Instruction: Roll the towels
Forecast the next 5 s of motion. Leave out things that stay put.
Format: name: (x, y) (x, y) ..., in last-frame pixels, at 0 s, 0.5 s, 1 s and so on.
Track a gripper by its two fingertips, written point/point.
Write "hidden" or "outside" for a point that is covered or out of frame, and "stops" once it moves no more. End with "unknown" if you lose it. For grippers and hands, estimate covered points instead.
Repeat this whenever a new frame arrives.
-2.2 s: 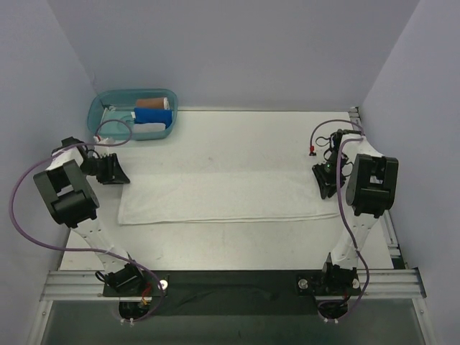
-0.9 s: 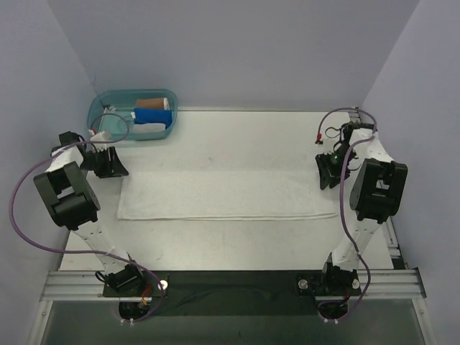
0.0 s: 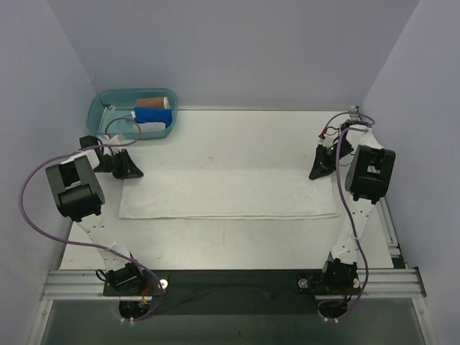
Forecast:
white towel: (227, 194) (227, 194) (226, 193) (226, 193) (227, 193) (235, 192) (260, 187) (241, 188) (231, 189) (229, 190) (227, 190)
robot's left gripper: (140, 176)/(143, 175) (139, 176)/(142, 174) (129, 163)/(140, 162) (129, 170)/(146, 170) (128, 170)/(146, 170) (128, 170)/(146, 170) (142, 188)/(158, 188) (155, 196)/(165, 195) stops
robot's right gripper: (310, 179)/(311, 179) (316, 176)/(317, 176) (324, 162)/(332, 165) (327, 186)/(337, 188) (323, 195)/(331, 196) (328, 196)/(329, 196) (346, 171)/(347, 171) (289, 170)/(290, 170) (258, 174)/(258, 174) (248, 180)/(248, 179) (244, 182)/(245, 182)

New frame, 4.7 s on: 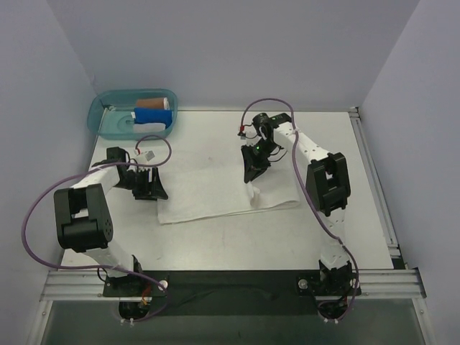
white towel: (228, 190) (226, 190) (220, 191) stops
robot's right gripper: (246, 182)/(247, 182) (242, 182)/(242, 182) (235, 182)/(235, 182) (231, 185)/(232, 185) (227, 175)/(233, 174) (257, 172)/(259, 172) (244, 173)/(251, 172) (218, 196)/(225, 192) (215, 199)/(224, 194) (212, 202)/(220, 198) (216, 200)/(217, 199)

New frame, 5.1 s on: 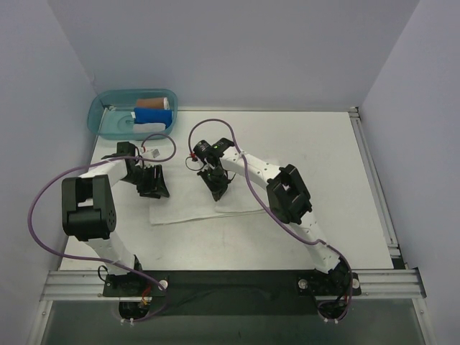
white towel: (218, 191) (218, 191) (218, 191) (218, 191) (218, 191) (218, 191) (218, 191) (218, 191) (218, 191) (221, 191) (242, 191)
robot's left gripper: (159, 197)/(169, 195) (159, 197)/(169, 195) (159, 197)/(169, 195) (159, 197)/(169, 195) (159, 197)/(169, 195) (159, 197)/(169, 195) (159, 197)/(169, 195) (159, 197)/(169, 195) (158, 189)/(165, 188) (176, 197)/(177, 197) (210, 151)/(214, 153)
robot's right gripper: (217, 200)/(217, 200) (217, 197)/(217, 197) (217, 198)/(217, 198) (216, 193)/(217, 192) (213, 198)/(219, 195) (215, 200)/(219, 198) (219, 198)/(219, 198) (215, 199)/(215, 198) (233, 170)/(236, 169) (262, 184)/(262, 184) (262, 215)/(262, 215)

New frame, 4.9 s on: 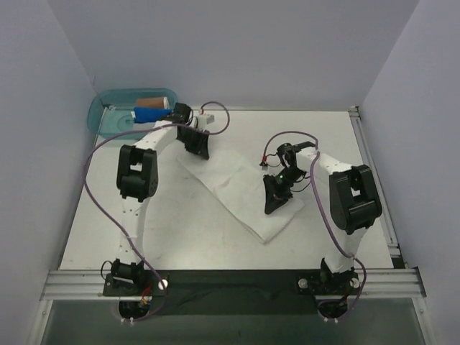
white towel: (241, 191) (246, 188) (244, 180) (224, 168) (224, 168) (224, 168) (224, 168) (224, 167) (224, 184) (225, 195) (224, 191)
robot's left gripper: (205, 158)/(208, 159) (210, 161)/(215, 162) (216, 162)/(218, 162) (200, 154)/(209, 154) (210, 203)/(212, 203) (205, 205)/(210, 206) (209, 213)/(211, 227) (215, 208)/(214, 214) (223, 235)/(223, 238) (219, 233)/(219, 236) (217, 199)/(217, 201)
robot's right gripper: (267, 214)/(267, 214) (279, 198)/(279, 198) (268, 216)/(269, 216) (239, 197)/(245, 198) (236, 209)/(238, 210) (241, 215)/(244, 216) (225, 177)/(228, 177) (223, 186)/(225, 186) (226, 202)/(228, 202) (225, 200)/(227, 200) (225, 205)/(226, 205)

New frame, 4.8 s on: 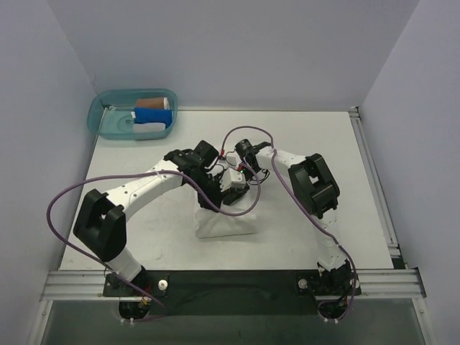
white towel: (224, 192) (224, 188) (225, 188) (224, 185) stops
robot's left gripper: (219, 209)/(219, 211) (215, 197)/(216, 199) (216, 196)/(217, 199) (215, 189)/(218, 196) (210, 183)/(213, 187) (205, 200)/(208, 198) (200, 198)/(204, 195) (167, 156)/(185, 174) (199, 204)/(201, 230) (208, 205)/(208, 225) (206, 216)/(206, 221)
robot's right gripper: (225, 205)/(226, 205) (224, 201)/(228, 201) (245, 166)/(248, 167) (250, 188)/(251, 189) (246, 189)/(247, 190) (242, 201)/(243, 201) (241, 201)/(244, 201) (248, 182)/(263, 170) (233, 193)/(239, 190) (230, 203)/(230, 203) (236, 203)/(240, 201)

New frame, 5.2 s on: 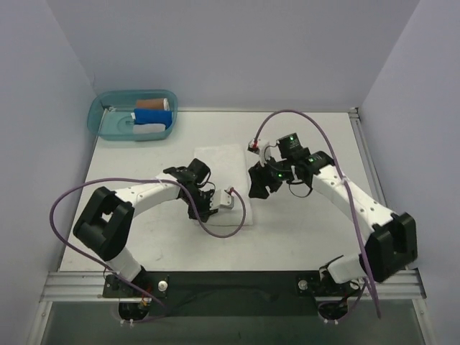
white towel: (222, 185) (221, 183) (221, 183) (220, 185) (220, 191) (221, 192) (222, 194) (222, 194) (220, 195) (214, 196) (212, 195)
robot's left gripper: (207, 217)/(206, 221) (207, 215)/(207, 218) (207, 214)/(207, 216) (207, 214)/(207, 216) (203, 220)/(204, 220) (185, 196)/(188, 197) (187, 194)/(190, 211) (206, 204)/(203, 222) (207, 216)/(206, 221) (198, 219)/(198, 224) (201, 217)/(201, 219)
robot's right gripper: (250, 195)/(257, 187) (256, 223)/(259, 206) (239, 228)/(240, 203) (235, 213)/(235, 207) (233, 221)/(233, 219) (234, 218)/(234, 217) (228, 220)/(229, 220) (228, 221)/(228, 221) (228, 220)/(229, 220) (221, 221)/(222, 220) (253, 190)/(257, 186)

